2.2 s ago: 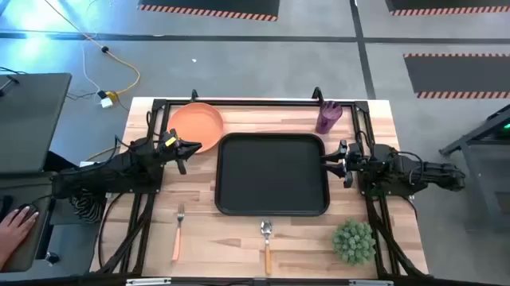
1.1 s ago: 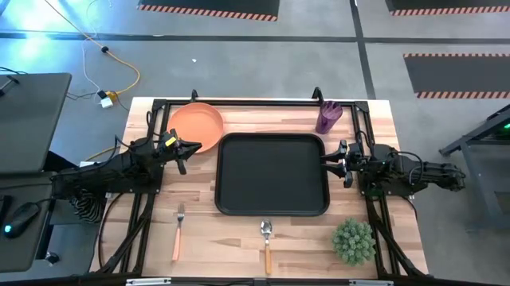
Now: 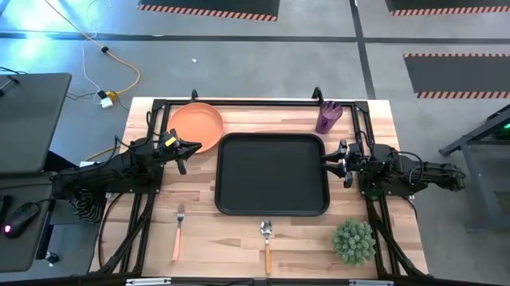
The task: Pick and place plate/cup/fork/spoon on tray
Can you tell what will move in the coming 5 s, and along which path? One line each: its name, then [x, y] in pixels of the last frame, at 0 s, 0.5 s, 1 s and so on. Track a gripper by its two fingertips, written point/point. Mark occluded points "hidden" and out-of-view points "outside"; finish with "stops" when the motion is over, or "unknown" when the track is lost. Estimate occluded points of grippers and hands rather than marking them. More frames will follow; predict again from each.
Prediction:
robot's left gripper: [202, 145]/[202, 146] [202, 145]/[202, 146] [202, 145]/[202, 146] [202, 145]/[202, 146] [202, 145]/[202, 146] [202, 145]/[202, 146] [202, 145]/[202, 146] [196, 131]/[197, 134] [190, 119]/[192, 123] [200, 125]/[203, 129] [201, 140]/[203, 145]

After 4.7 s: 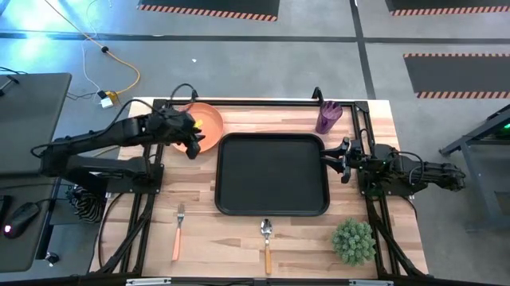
orange plate: [195, 127] [195, 127] [195, 127] [195, 127] [195, 127] [195, 127] [194, 127] [196, 125] [207, 120] [229, 124] [254, 131]
robot's left gripper: [202, 132]/[205, 137] [200, 143]/[202, 148] [203, 146]/[206, 151] [203, 146]/[206, 150] [204, 146]/[207, 151] [206, 147]/[209, 152] [207, 149]/[207, 149] [206, 147]/[206, 147] [213, 140]/[213, 140] [228, 139]/[228, 139] [243, 148]/[243, 148]

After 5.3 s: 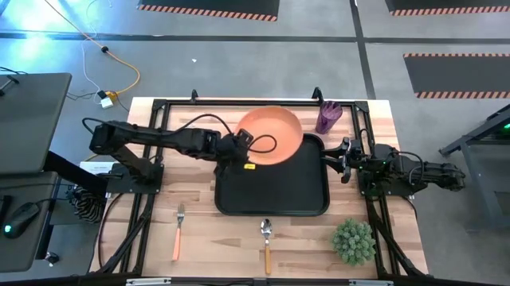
orange plate: [269, 135] [269, 147] [269, 158] [269, 163] [270, 167] [270, 170] stops
robot's left gripper: [247, 158]/[247, 158] [247, 172]/[247, 172] [248, 179]/[248, 179] [253, 183]/[253, 183] [253, 187]/[253, 188] [252, 189]/[251, 190] [252, 193]/[251, 195] [254, 189]/[252, 194] [247, 188]/[245, 193] [242, 165]/[241, 172] [223, 138]/[224, 145]
robot's right gripper: [321, 159]/[321, 153] [321, 158]/[321, 152] [321, 158]/[321, 152] [321, 158]/[321, 153] [321, 158]/[321, 152] [321, 158]/[321, 153] [321, 158]/[321, 153] [321, 158]/[321, 153] [322, 157]/[321, 151] [331, 144]/[328, 141] [345, 127]/[341, 125]

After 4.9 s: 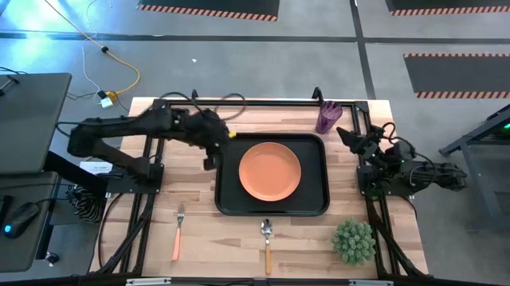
robot's left gripper: [227, 143]/[228, 149] [207, 128]/[208, 135] [195, 121]/[198, 127] stops
robot's right gripper: [342, 130]/[338, 128] [353, 113]/[352, 110] [345, 104]/[349, 103] [336, 106]/[342, 106] [324, 109]/[331, 107] [319, 111]/[326, 109] [317, 115]/[323, 113] [316, 118]/[323, 116] [321, 117]/[321, 117] [324, 116]/[324, 116] [322, 122]/[322, 122]

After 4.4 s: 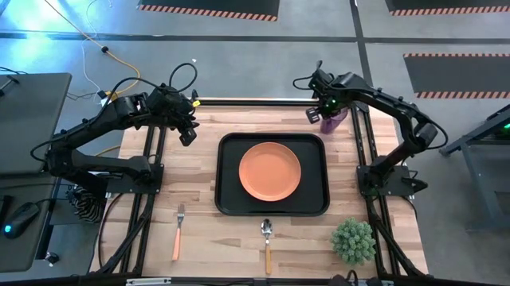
purple cup: [333, 118] hidden hidden hidden hidden hidden hidden hidden [316, 142] stops
robot's right gripper: [323, 117]/[323, 117] [323, 120]/[324, 120] [315, 138]/[315, 138] [312, 151]/[312, 151] [313, 152]/[313, 152] [307, 155]/[307, 155] [307, 152]/[307, 152] [308, 148]/[308, 148] [307, 150]/[308, 150] [305, 151]/[308, 148] [303, 144]/[306, 141]

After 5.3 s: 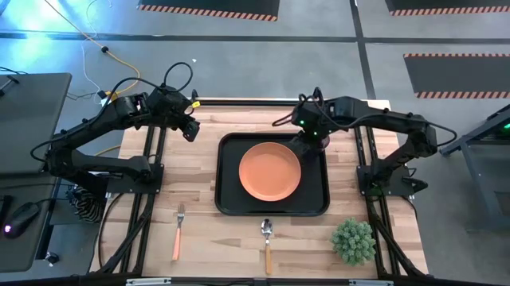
robot's left gripper: [195, 120]/[199, 123] [195, 120]/[199, 123] [204, 132]/[209, 135] [218, 142]/[223, 144] [227, 150]/[232, 152] [232, 158]/[237, 160] [233, 159]/[238, 162] [236, 162]/[241, 164] [236, 162]/[240, 165] [230, 162]/[234, 165] [224, 151]/[229, 154]
robot's right gripper: [298, 141]/[302, 137] [295, 157]/[299, 154] [298, 163]/[303, 160] [306, 154]/[311, 151] [313, 146]/[318, 143] stops

